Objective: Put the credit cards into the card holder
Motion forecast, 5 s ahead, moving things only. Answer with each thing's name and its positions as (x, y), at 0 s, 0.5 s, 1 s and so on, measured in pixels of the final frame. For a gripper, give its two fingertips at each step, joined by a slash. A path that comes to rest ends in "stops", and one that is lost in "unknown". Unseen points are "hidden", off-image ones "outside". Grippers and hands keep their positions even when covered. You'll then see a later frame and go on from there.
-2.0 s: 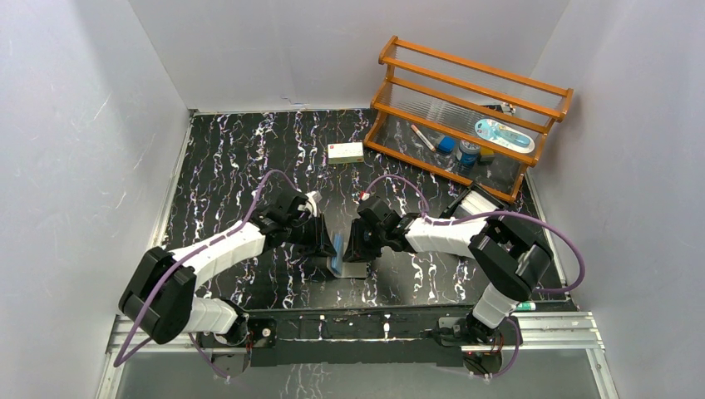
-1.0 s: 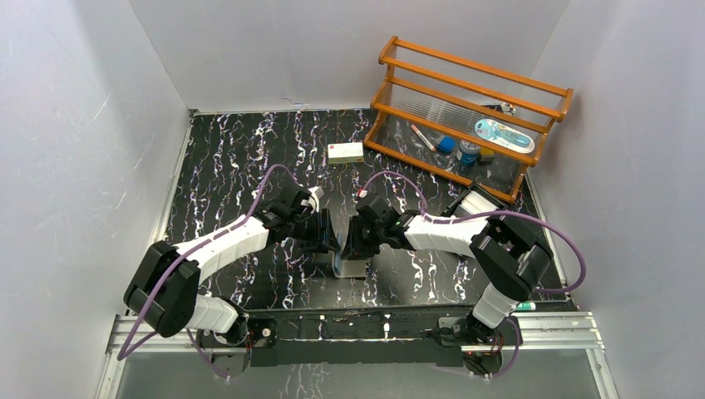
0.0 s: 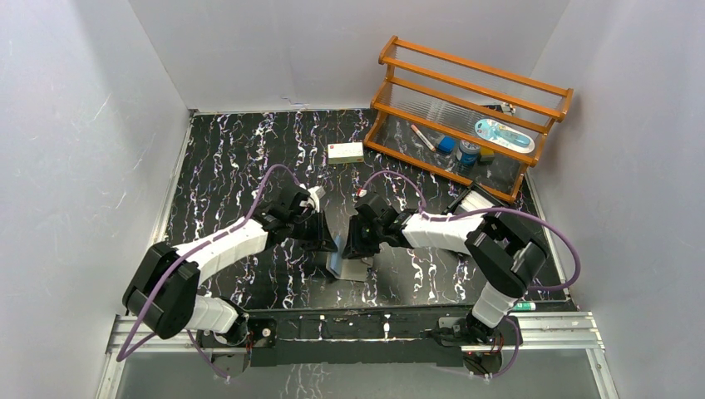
robot's right gripper: (343, 255)/(348, 256) (345, 256)/(350, 257) (344, 242)/(355, 243) (346, 239)/(354, 240) (358, 258)/(364, 258) (358, 257)/(364, 258) (377, 214)/(392, 209) (457, 198)/(474, 190) (463, 210)/(479, 201) (467, 217)/(480, 208) (471, 214)/(479, 209)

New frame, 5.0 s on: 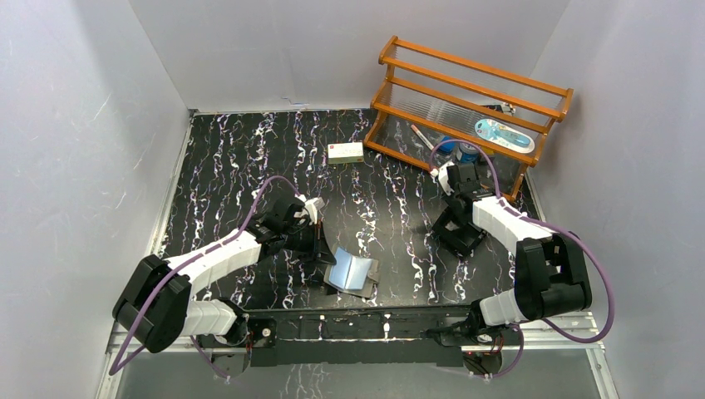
silver credit card: hidden hidden hidden hidden hidden hidden (418, 180) (365, 232) (367, 259) (367, 264) (366, 268)
black card box: (465, 225) (466, 223) (467, 222) (467, 221) (467, 218) (469, 217) (469, 217) (474, 211) stops
robot's right gripper: (470, 215)/(479, 209) (472, 213)/(478, 209) (474, 209)/(477, 208) (475, 208)/(477, 206) (475, 201)/(475, 201) (474, 174)/(474, 174) (407, 191)/(407, 191) (364, 237)/(364, 237) (371, 260)/(371, 260) (367, 263)/(367, 263) (367, 264)/(367, 264)

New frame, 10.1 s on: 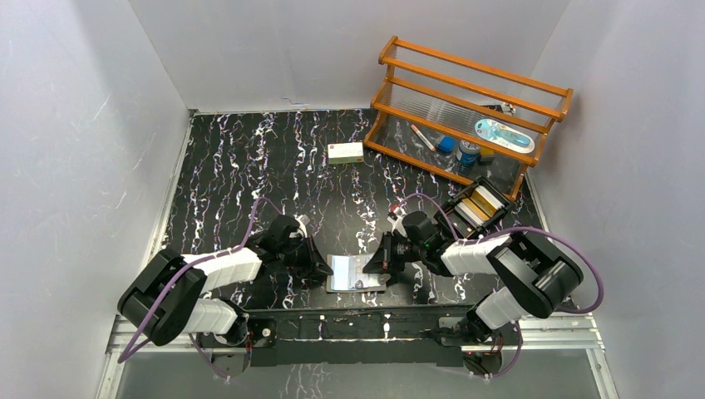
silver credit card: (365, 272) (359, 272) (355, 272) (349, 272) (347, 272) (347, 272) (348, 271) (346, 270) (346, 270) (348, 270) hidden
robot's left gripper: (331, 272)/(332, 271) (331, 273)/(332, 272) (332, 272)/(333, 272) (332, 272)/(333, 272) (332, 273)/(333, 272) (337, 269)/(341, 267) (343, 266)/(344, 265) (347, 265)/(348, 264) (344, 263)/(346, 262) (345, 264)/(347, 264) (357, 265)/(359, 265)
robot's right gripper: (364, 270)/(364, 270) (359, 268)/(363, 269) (359, 269)/(366, 271) (350, 272)/(353, 273) (357, 269)/(360, 269) (358, 269)/(359, 269) (356, 269)/(358, 269) (353, 268)/(356, 269) (358, 264)/(363, 263) stops

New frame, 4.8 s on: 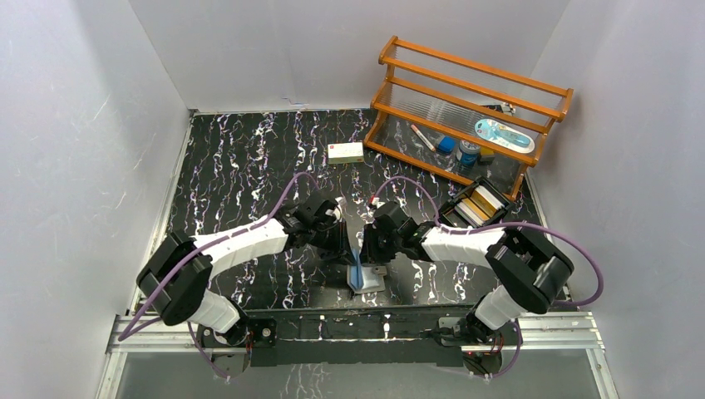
robot's right gripper: (358, 262)/(362, 262) (362, 261)/(367, 261) (386, 250)/(394, 250) (397, 205)/(409, 203) (448, 196)/(460, 191) (466, 211)/(480, 202) (461, 216)/(476, 206) (468, 208)/(482, 199) (477, 204)/(489, 195) stops

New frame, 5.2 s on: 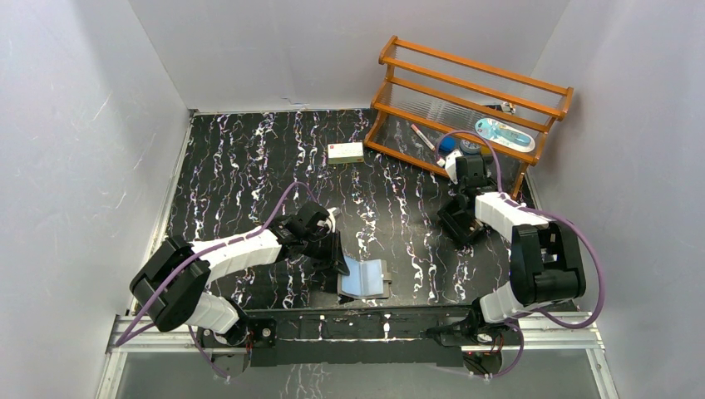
grey card holder with blue sleeves: (363, 278) (363, 278) (364, 277) (365, 276) (364, 276) (362, 277) (361, 277) (361, 277) (365, 272) (370, 262) (363, 267)
black credit card: hidden hidden hidden hidden hidden hidden hidden hidden hidden (414, 196) (366, 244)
black card box: (470, 216) (471, 216) (471, 216) (471, 216) (472, 216) (472, 217) (476, 218) (480, 218) (480, 218) (482, 216) (488, 211)
robot's left gripper: (346, 273)/(349, 273) (346, 273)/(349, 273) (345, 273)/(348, 272) (347, 270)/(350, 270) (346, 270)/(349, 270) (344, 272)/(347, 272) (343, 271)/(346, 271) (344, 271)/(346, 271) (343, 271)/(346, 271) (354, 258)/(356, 257) (345, 262)/(350, 261)
robot's right gripper: (483, 197)/(487, 195) (486, 190)/(487, 189) (478, 187)/(478, 187) (472, 187)/(480, 184) (476, 199)/(491, 192) (482, 208)/(496, 200) (489, 205)/(497, 200) (492, 203)/(495, 201) (489, 198)/(489, 198) (444, 173)/(444, 173) (375, 230)/(375, 230)

